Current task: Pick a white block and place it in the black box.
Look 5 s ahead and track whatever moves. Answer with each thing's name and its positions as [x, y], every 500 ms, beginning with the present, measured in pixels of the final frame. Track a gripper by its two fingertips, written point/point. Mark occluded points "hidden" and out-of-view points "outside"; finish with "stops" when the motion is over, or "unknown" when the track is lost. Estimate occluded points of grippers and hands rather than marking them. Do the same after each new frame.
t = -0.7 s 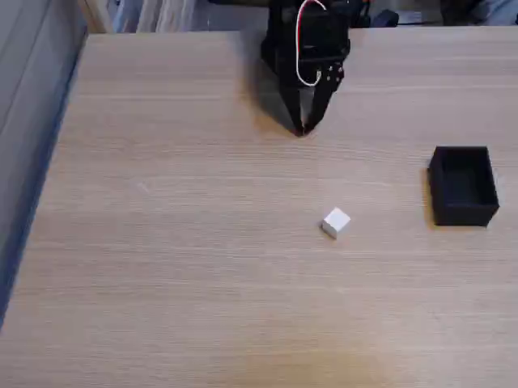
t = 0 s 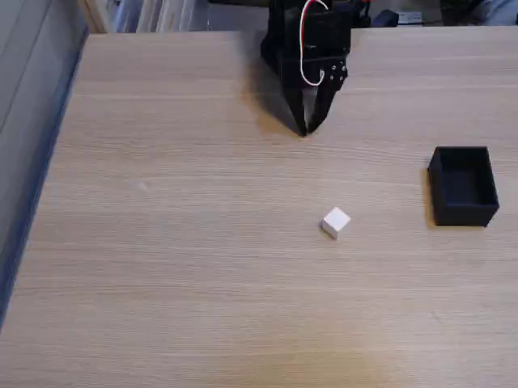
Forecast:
white block: [336, 223] [336, 223] [336, 223] [336, 223] [336, 223] [336, 223] [336, 223] [336, 223] [336, 223] [333, 222] [343, 203]
gripper: [308, 132]/[308, 132] [308, 132]/[308, 132] [308, 132]/[308, 132] [313, 125]/[313, 125] [319, 141]/[343, 139] [314, 166]/[351, 162] [312, 196]/[351, 192] [310, 215]/[349, 210] [323, 228]/[362, 222] [321, 232]/[354, 228] [321, 222]/[335, 220]

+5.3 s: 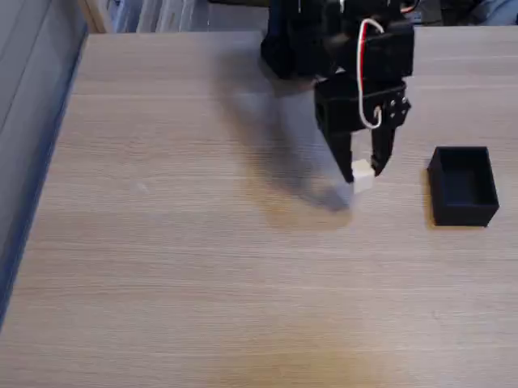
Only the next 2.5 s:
white block: [363, 175] [474, 116] [474, 145] [469, 169] [465, 198] [465, 198]
gripper: [351, 185]/[365, 181] [467, 126]/[478, 118] [471, 153]/[484, 146] [471, 168]/[495, 158] [436, 159]/[437, 159] [332, 143]/[332, 143]

